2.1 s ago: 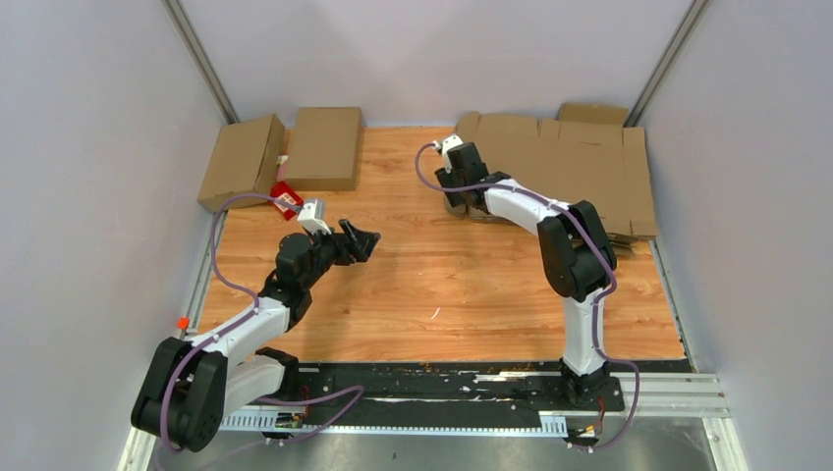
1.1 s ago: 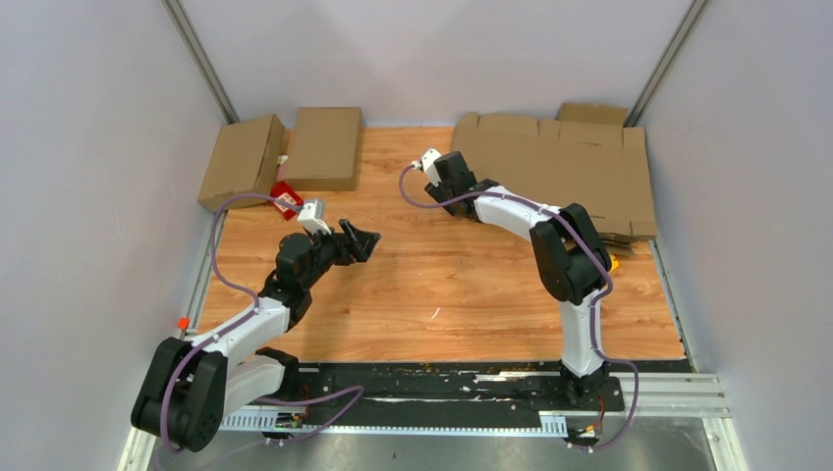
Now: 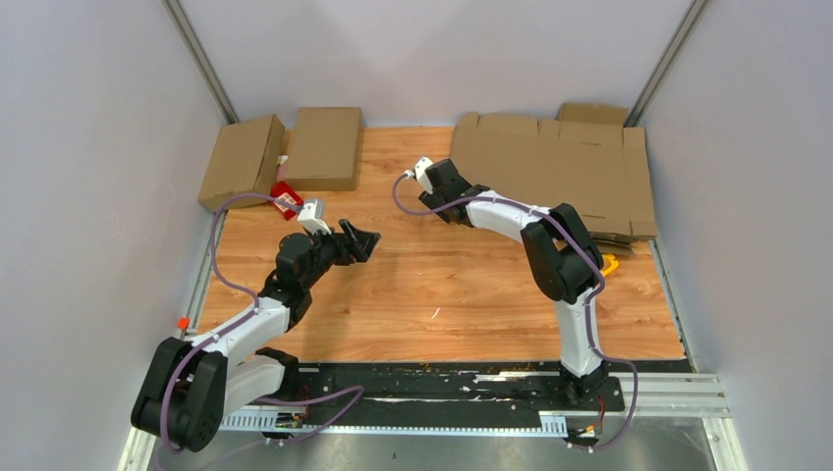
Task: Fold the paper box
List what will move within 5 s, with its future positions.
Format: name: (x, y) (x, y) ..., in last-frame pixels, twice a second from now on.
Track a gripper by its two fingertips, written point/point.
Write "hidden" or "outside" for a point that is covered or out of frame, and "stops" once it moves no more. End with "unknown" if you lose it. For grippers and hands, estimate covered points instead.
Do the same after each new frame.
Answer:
robot's right gripper: (451, 207)/(465, 192) (449, 207)/(464, 192) (453, 204)/(464, 193) (451, 205)/(468, 189) (450, 200)/(467, 186) (453, 203)/(468, 189) (458, 201)/(467, 193) (458, 198)/(459, 197) (479, 173)/(480, 172) (455, 186)/(474, 172) (452, 201)/(469, 186)

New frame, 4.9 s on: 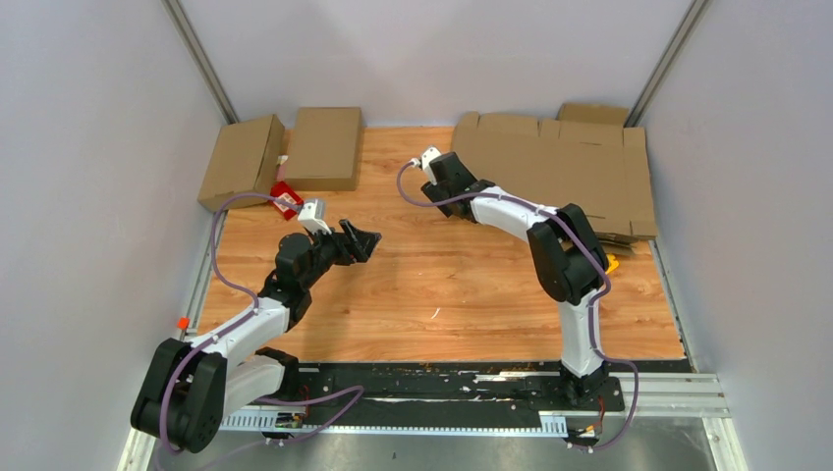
robot's right gripper: (452, 201)/(469, 186) (453, 201)/(470, 185) (451, 202)/(469, 186) (455, 203)/(467, 192) (457, 200)/(464, 193) (456, 202)/(464, 192) (455, 205)/(463, 194) (460, 199)/(462, 196) (464, 194)/(464, 193) (471, 167)/(472, 166) (444, 204)/(472, 180)

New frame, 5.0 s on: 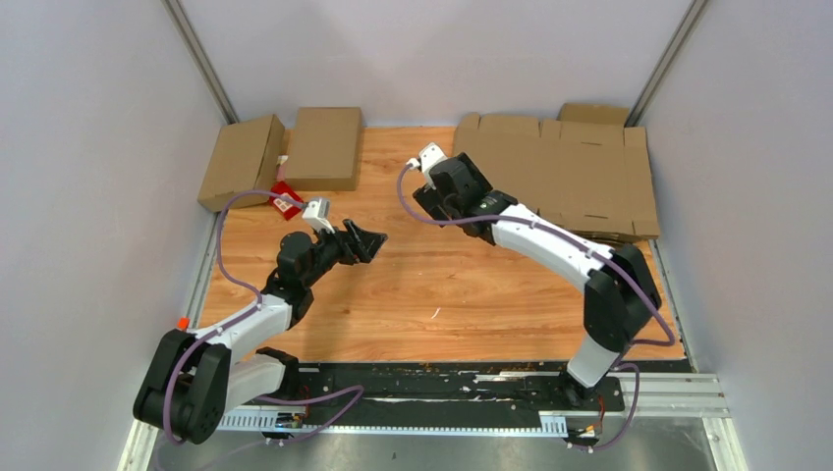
robot's right gripper: (446, 205)/(475, 182) (449, 197)/(483, 187) (453, 198)/(481, 194) (450, 196)/(483, 194) (449, 198)/(480, 196) (456, 196)/(479, 197) (467, 196)/(479, 198) (481, 193)/(492, 194) (443, 192)/(475, 186) (457, 203)/(472, 199) (463, 197)/(474, 195)

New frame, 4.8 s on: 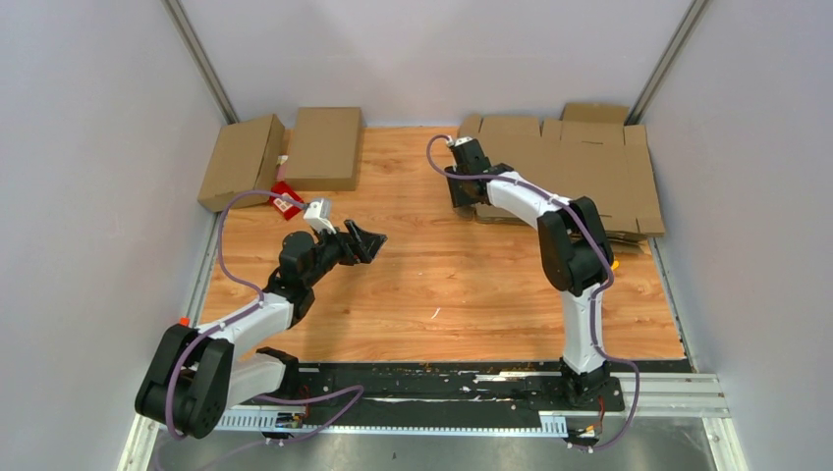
brown cardboard box blank: (558, 172) (558, 172) (559, 174) (558, 177) (557, 177) (558, 176) (561, 172) (540, 144) (421, 169) (360, 195) (362, 212)
robot's left gripper: (360, 234)/(384, 235) (360, 235)/(383, 235) (360, 234)/(383, 235) (377, 237)/(399, 239) (424, 208)/(441, 201) (456, 190)/(472, 181) (481, 182)/(481, 182) (471, 113)/(471, 113) (365, 193)/(366, 193) (308, 244)/(308, 244) (319, 260)/(319, 260)
robot's right gripper: (460, 200)/(471, 197) (468, 195)/(470, 194) (472, 199)/(473, 199) (468, 214)/(469, 214) (470, 210)/(471, 210) (468, 209)/(469, 209) (483, 203)/(514, 201) (527, 202)/(555, 207) (513, 206)/(540, 209) (474, 212)/(505, 211) (439, 238)/(467, 235)

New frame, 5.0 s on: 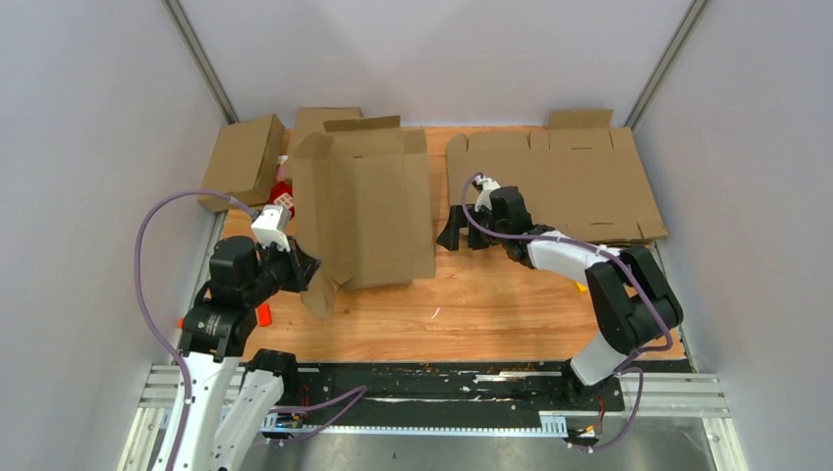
brown cardboard box blank: (362, 212) (382, 220) (391, 221) (400, 223) (404, 223) (403, 221) (402, 219) (402, 221) (403, 225) stops
robot's left gripper: (320, 260)/(320, 260) (325, 265)/(325, 265) (336, 254)/(336, 254) (337, 250)/(353, 252) (326, 233)/(342, 233) (328, 223)/(328, 223) (333, 226)/(333, 226) (341, 239)/(341, 239) (355, 242)/(355, 242) (351, 246)/(351, 246) (348, 248)/(348, 248)
robot's right gripper: (438, 239)/(467, 235) (431, 227)/(440, 226) (462, 207)/(466, 206) (483, 212)/(485, 212) (483, 211)/(485, 211) (483, 206)/(484, 206) (468, 211)/(489, 208) (464, 224)/(484, 221) (452, 232)/(477, 228) (440, 263)/(473, 251) (435, 290)/(467, 271)

